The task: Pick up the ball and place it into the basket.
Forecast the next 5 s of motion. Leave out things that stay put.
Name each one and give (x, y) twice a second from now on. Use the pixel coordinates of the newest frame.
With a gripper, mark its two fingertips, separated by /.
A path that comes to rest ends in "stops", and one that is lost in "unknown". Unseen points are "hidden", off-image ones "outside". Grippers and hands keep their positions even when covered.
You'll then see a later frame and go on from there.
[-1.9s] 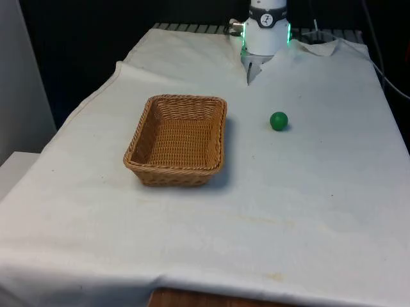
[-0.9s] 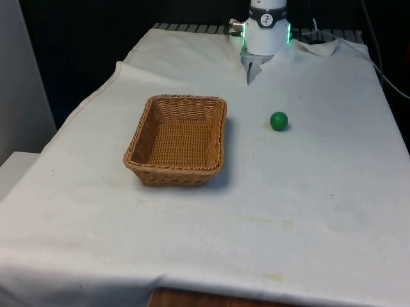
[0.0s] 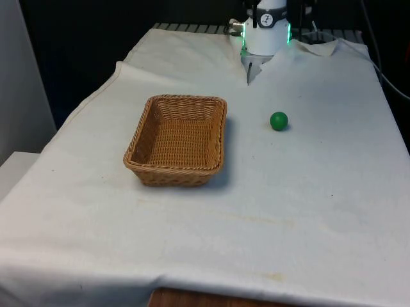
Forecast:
green ball: (279, 121) (279, 121) (279, 121) (279, 121) (277, 121) (276, 121) (273, 121) (269, 118) (275, 106) (284, 86) (277, 70)
black two-finger gripper: (255, 26)/(301, 26) (254, 50)/(299, 51) (253, 74)/(297, 75) (249, 93)/(291, 96) (248, 109)/(288, 113) (247, 117)/(287, 121) (250, 122)/(283, 126) (257, 123)/(278, 125) (263, 111)/(285, 114) (272, 93)/(295, 93) (264, 77)/(289, 77)

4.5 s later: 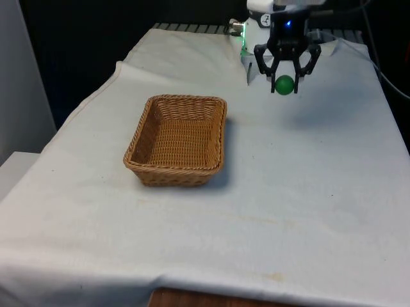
green ball: (284, 85) (276, 69) (268, 53) (251, 44) (221, 50) (192, 65) (176, 92) (174, 117) (176, 134) (164, 142) (158, 142)
black two-finger gripper: (272, 91)/(296, 92) (264, 76)/(288, 76) (255, 61)/(281, 61) (238, 53)/(264, 53) (208, 58)/(234, 60) (178, 71)/(204, 74) (163, 97)/(187, 101) (162, 121)/(185, 125) (161, 130)/(194, 136) (157, 128)/(200, 136) (170, 111)/(215, 118)

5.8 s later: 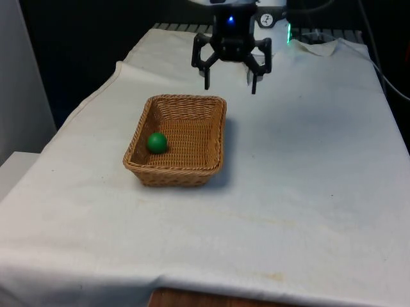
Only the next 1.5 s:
black two-finger gripper: (207, 88)/(254, 93) (229, 79)/(277, 82) (235, 60)/(285, 62) (240, 45)/(291, 45)

